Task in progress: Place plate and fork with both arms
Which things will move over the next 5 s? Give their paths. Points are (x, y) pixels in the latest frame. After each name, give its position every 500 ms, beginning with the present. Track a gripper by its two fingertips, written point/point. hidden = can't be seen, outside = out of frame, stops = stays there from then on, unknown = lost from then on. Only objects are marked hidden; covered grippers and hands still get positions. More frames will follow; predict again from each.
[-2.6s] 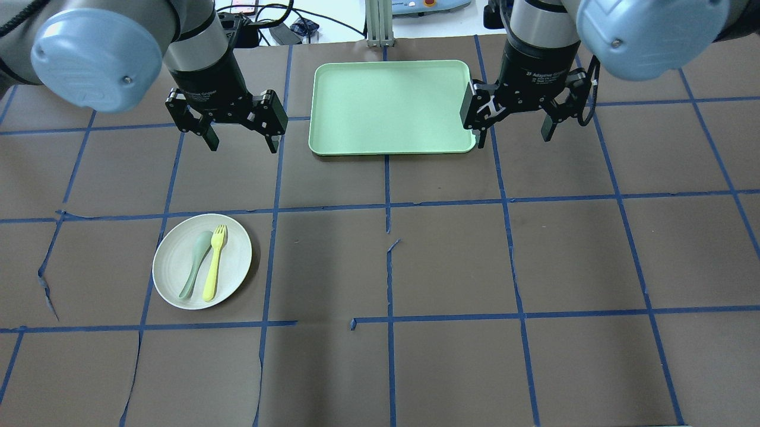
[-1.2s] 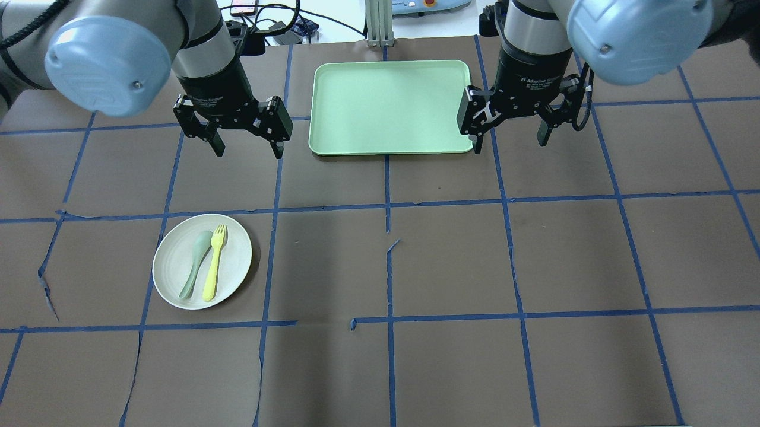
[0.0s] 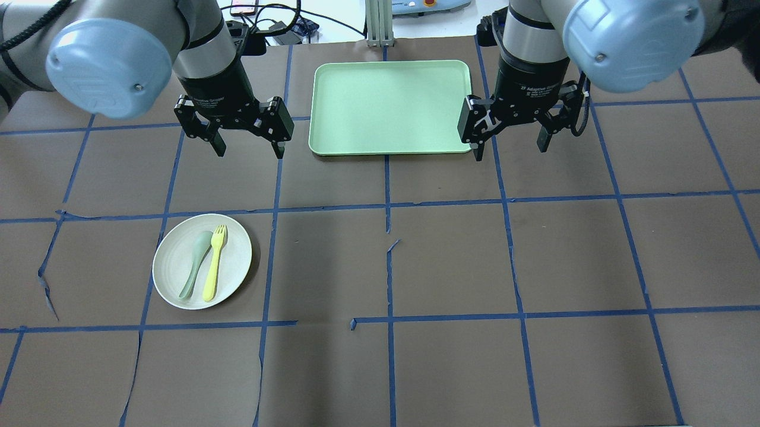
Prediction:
robot's left gripper: (226, 154)/(280, 155) (227, 154)/(281, 155) (231, 154)/(284, 155) (234, 153)/(287, 152) (219, 152)/(271, 150) (148, 166)/(198, 161) (106, 206)/(153, 197) (130, 242)/(169, 237) (146, 261)/(180, 256) (144, 266)/(175, 264) (158, 269)/(161, 269)
robot's right gripper: (480, 155)/(538, 148) (478, 156)/(536, 150) (477, 161)/(535, 154) (476, 163)/(534, 156) (475, 159)/(532, 152) (474, 159)/(530, 152) (473, 159)/(529, 153) stops

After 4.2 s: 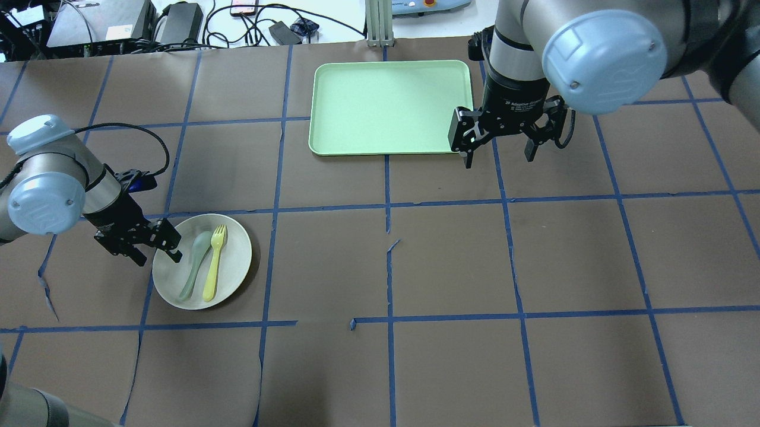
white round plate: (202, 261) (202, 261) (203, 260) (203, 246) (231, 207) (259, 169) (287, 130) (328, 114) (370, 97) (393, 94) (395, 98)
yellow plastic fork: (215, 262) (215, 262) (215, 262) (214, 249) (242, 210) (270, 172) (298, 133) (337, 116) (375, 99) (399, 97) (403, 102)
pale green spoon: (196, 263) (196, 263) (196, 262) (195, 248) (223, 212) (252, 175) (280, 139) (320, 122) (361, 105) (385, 103) (387, 107)
robot's left gripper: (147, 263)/(179, 259) (147, 268)/(169, 267) (158, 264)/(160, 264) (155, 250)/(157, 249) (151, 232)/(152, 231) (182, 191)/(183, 191) (243, 146)/(245, 145) (297, 109)/(298, 108) (337, 103)/(338, 103) (356, 114)/(357, 113) (353, 115)/(362, 110)

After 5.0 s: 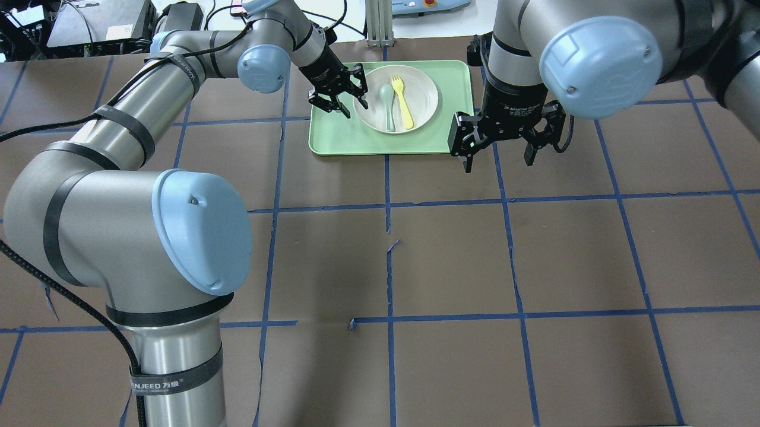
robot's left gripper: (352, 114)/(363, 108) (290, 107)/(329, 94) (206, 141)/(250, 136) (170, 150)/(217, 143) (150, 155)/(204, 147) (160, 177)/(216, 168) (182, 185)/(236, 175) (200, 186)/(253, 176) (201, 187)/(254, 177) (203, 191)/(256, 181) (203, 194)/(256, 184)
robot's right gripper: (470, 167)/(525, 161) (466, 152)/(520, 146) (452, 129)/(502, 124) (432, 112)/(478, 107) (406, 116)/(447, 112) (398, 107)/(433, 102) (400, 102)/(425, 97) (398, 104)/(419, 100) (398, 111)/(418, 107) (399, 113)/(417, 110) (405, 112)/(412, 111)

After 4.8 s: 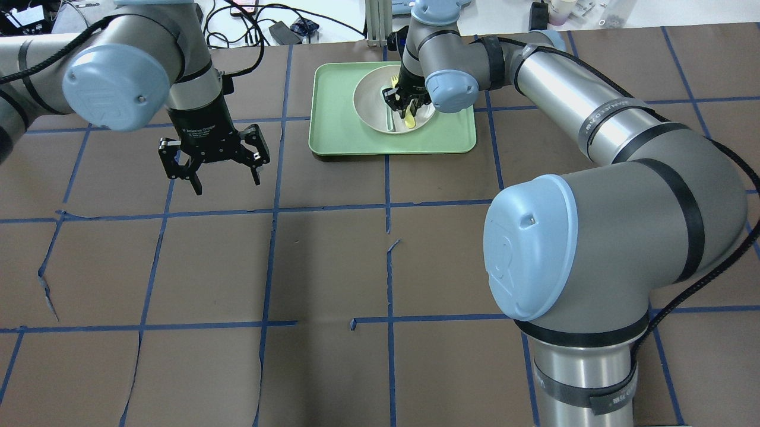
yellow plastic fork: (404, 102) (404, 100) (404, 98) (418, 85) (436, 89) (455, 99) (463, 104) stops
robot's left gripper: (203, 192)/(256, 183) (204, 194)/(256, 184) (204, 193)/(256, 184) (204, 192)/(256, 183) (204, 191)/(256, 181) (207, 192)/(259, 183) (207, 192)/(259, 183) (193, 173)/(246, 163) (173, 140)/(227, 131) (201, 139)/(256, 136) (222, 140)/(278, 136)
robot's right gripper: (402, 113)/(415, 111) (405, 110)/(410, 109) (405, 105)/(408, 105) (416, 90)/(418, 90) (449, 84)/(452, 84) (471, 98)/(472, 98) (467, 98)/(468, 98) (466, 105)/(500, 98) (495, 95)/(552, 83) (526, 102)/(587, 94) (519, 126)/(581, 119)

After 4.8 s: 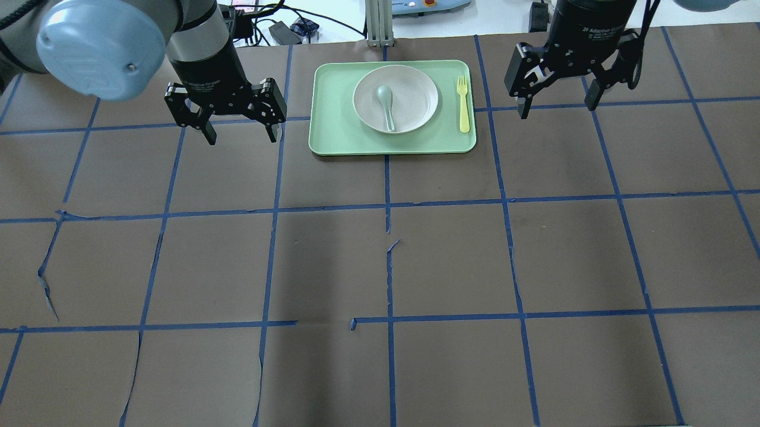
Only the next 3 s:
robot's left gripper: (216, 142)/(272, 139) (221, 137)/(277, 134) (220, 138)/(277, 135) (215, 157)/(272, 154) (198, 169)/(257, 168) stops
robot's right gripper: (524, 115)/(585, 108) (516, 141)/(578, 135) (507, 148)/(569, 145) (497, 142)/(560, 138) stops

